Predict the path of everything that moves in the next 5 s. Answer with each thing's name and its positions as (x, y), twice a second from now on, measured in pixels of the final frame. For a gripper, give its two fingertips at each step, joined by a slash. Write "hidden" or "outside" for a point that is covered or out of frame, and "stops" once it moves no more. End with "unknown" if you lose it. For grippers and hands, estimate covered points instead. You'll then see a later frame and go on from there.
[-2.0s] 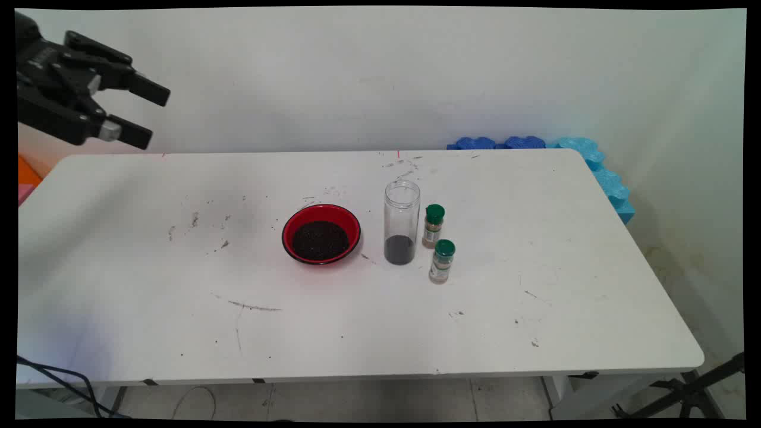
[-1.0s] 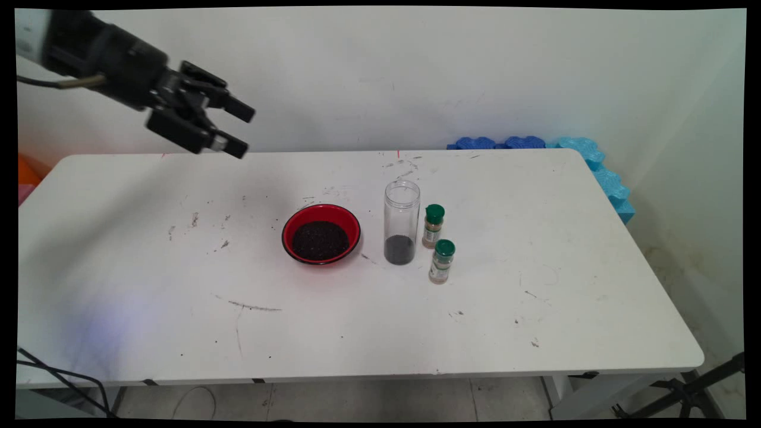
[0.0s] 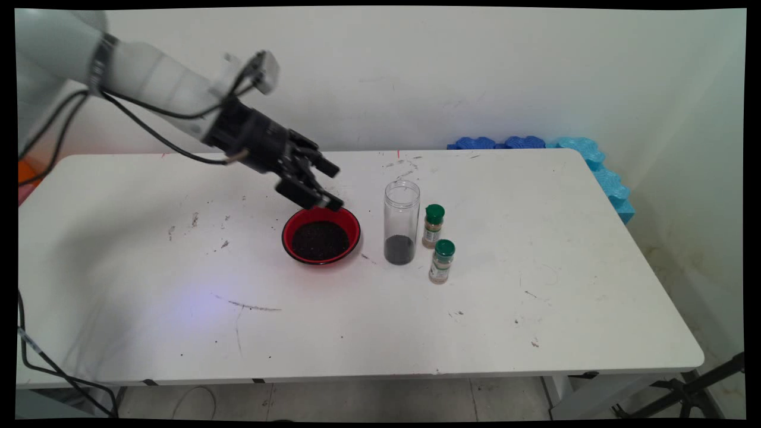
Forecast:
clear plastic jar: (401, 224) (401, 224) (401, 224) (401, 223) (400, 221) (400, 219) (383, 200) (362, 177) (341, 155) (313, 169) (284, 183)
black two-finger gripper: (340, 206)/(337, 172) (362, 215)/(357, 183) (384, 225)/(378, 193) (402, 233)/(395, 201) (404, 230)/(398, 203) (406, 228)/(400, 204) (390, 209)/(384, 186) (368, 187)/(364, 163) (347, 164)/(344, 140) (319, 175)/(316, 154) (291, 187)/(289, 168)

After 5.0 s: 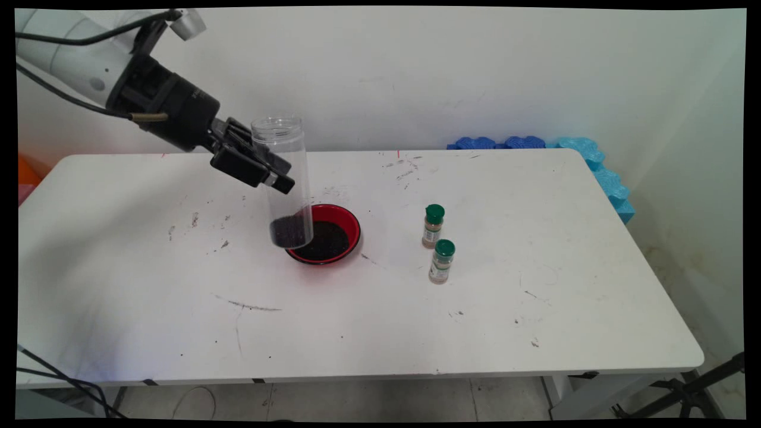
clear plastic jar: (284, 183) (293, 204) (306, 216) (314, 221) (317, 228) (321, 234) (322, 231) (323, 228) (326, 232) (330, 235) (334, 234)
black two-finger gripper: (291, 187)/(289, 168) (301, 200)/(296, 192) (316, 206)/(302, 206) (324, 209)/(302, 217) (327, 211)/(298, 225) (329, 209)/(297, 231) (330, 206)/(298, 229) (331, 202)/(300, 226) (333, 203)/(301, 229) (334, 206)/(301, 234) (337, 204)/(306, 235)

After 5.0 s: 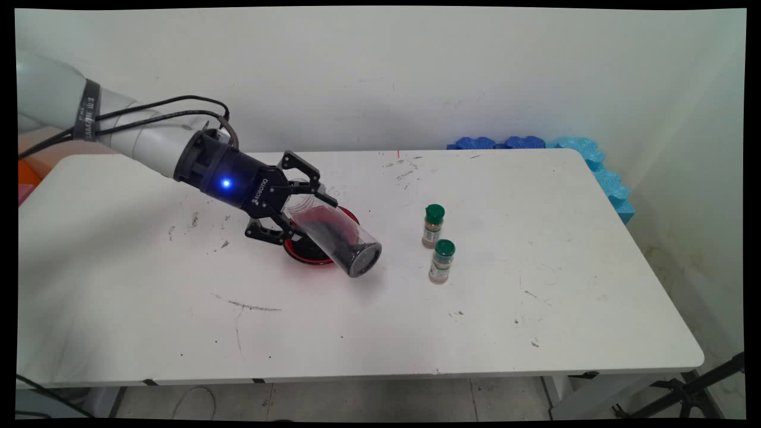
clear plastic jar: (334, 234) (340, 224) (346, 213) (352, 203) (355, 197) (357, 192) (359, 186) (361, 177) (363, 166) (365, 158) (368, 151)
black two-finger gripper: (337, 204)/(306, 235) (341, 196)/(314, 231) (345, 188)/(323, 226) (350, 180)/(331, 222) (351, 176)/(335, 217) (353, 172)/(339, 213) (354, 168)/(343, 208) (354, 161)/(347, 201) (355, 152)/(352, 191) (357, 146)/(356, 183) (358, 140)/(358, 177)

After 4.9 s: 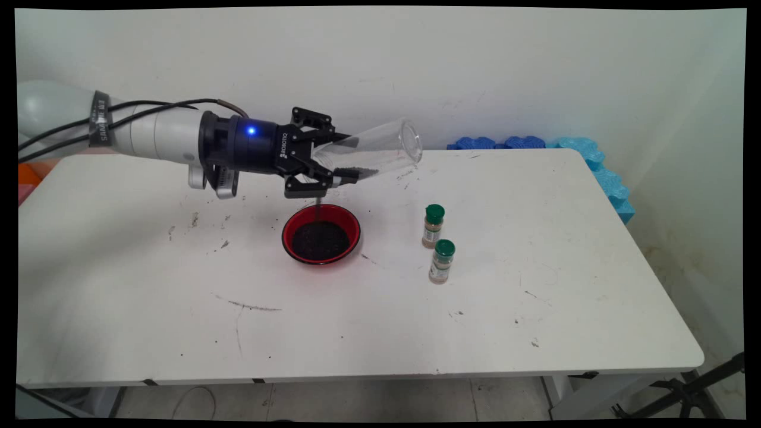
clear plastic jar: (367, 152) (369, 141) (370, 138) (371, 135) (371, 131) (373, 119) (373, 112) (372, 109) (367, 125) (364, 143) (359, 151)
black two-finger gripper: (358, 141)/(358, 178) (359, 133)/(361, 169) (359, 130)/(362, 165) (359, 127)/(363, 162) (359, 124)/(364, 158) (359, 116)/(364, 147) (358, 110)/(364, 140) (358, 108)/(363, 139) (357, 117)/(360, 154) (359, 120)/(355, 165) (356, 122)/(346, 165)

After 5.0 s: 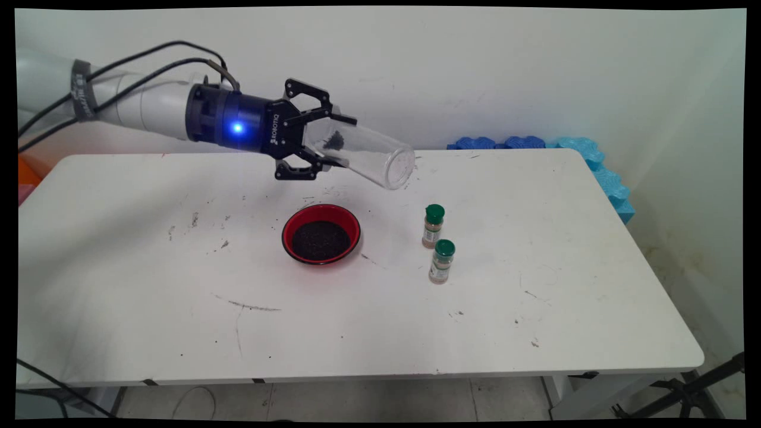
clear plastic jar: (359, 151) (351, 158) (347, 153) (346, 156) (347, 164) (352, 185) (357, 206) (360, 225) (361, 240) (361, 254) (360, 261)
black two-finger gripper: (356, 122)/(346, 165) (351, 126)/(339, 161) (349, 132)/(336, 155) (351, 145)/(339, 152) (356, 163)/(348, 152) (359, 187)/(353, 171) (363, 210)/(358, 190) (366, 233)/(362, 209) (367, 248)/(362, 223) (368, 264)/(363, 237) (368, 273)/(362, 245)

